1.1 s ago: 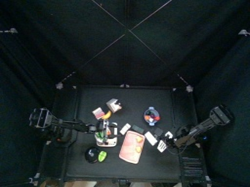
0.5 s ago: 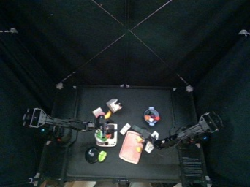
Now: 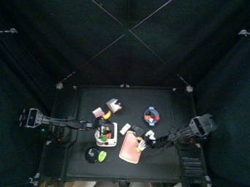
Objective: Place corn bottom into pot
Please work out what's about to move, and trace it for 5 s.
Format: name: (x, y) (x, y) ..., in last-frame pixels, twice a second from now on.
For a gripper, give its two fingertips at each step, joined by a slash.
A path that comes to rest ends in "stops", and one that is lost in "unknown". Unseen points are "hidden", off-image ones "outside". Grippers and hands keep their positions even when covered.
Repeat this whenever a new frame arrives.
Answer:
yellow corn bottom piece: (139, 139) (139, 139) (138, 139) (138, 139) (133, 139) (124, 138) (107, 136) (105, 135) (106, 134) (107, 133) hidden
robot's left gripper: (114, 123)/(113, 132) (113, 124)/(113, 132) (113, 124)/(113, 132) (113, 124)/(113, 132) (113, 123)/(113, 132) (104, 120)/(105, 129) (102, 118)/(103, 126) (102, 118)/(103, 126) stops
robot's right gripper: (137, 141)/(141, 135) (136, 141)/(141, 136) (136, 142)/(141, 136) (136, 142)/(140, 137) (135, 140)/(139, 135) (121, 136)/(125, 131) (105, 136)/(108, 130) (103, 136)/(106, 129) (102, 137)/(106, 129) (104, 131)/(111, 125) (104, 131)/(111, 127)

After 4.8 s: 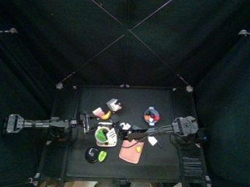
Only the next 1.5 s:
robot's right gripper: (103, 131)/(111, 126) (104, 131)/(111, 126) (104, 130)/(111, 126) (105, 124)/(112, 122)

